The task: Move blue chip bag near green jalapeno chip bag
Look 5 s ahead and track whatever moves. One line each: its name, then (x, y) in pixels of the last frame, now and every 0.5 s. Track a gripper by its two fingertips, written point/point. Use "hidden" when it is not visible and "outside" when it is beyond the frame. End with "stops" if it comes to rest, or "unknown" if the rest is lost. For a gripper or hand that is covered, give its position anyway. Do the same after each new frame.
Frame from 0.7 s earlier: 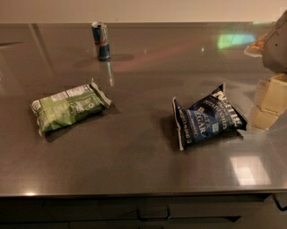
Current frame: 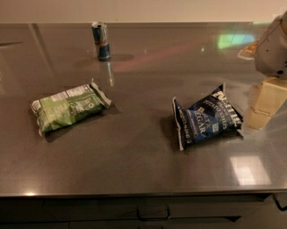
blue chip bag: (208, 119) (208, 119) (208, 119) (209, 119) (209, 119) (208, 124) (203, 119) (192, 108) (172, 94) (150, 84) (133, 83)
robot gripper: (239, 56)/(245, 131) (228, 65)/(239, 135) (221, 72)/(235, 137) (215, 80)/(231, 138) (209, 87)/(228, 139) (209, 97)/(222, 132) (210, 99)/(217, 119) (204, 93)/(207, 106) (184, 81)/(187, 93) (164, 73)/(165, 84) (146, 73)/(147, 83)

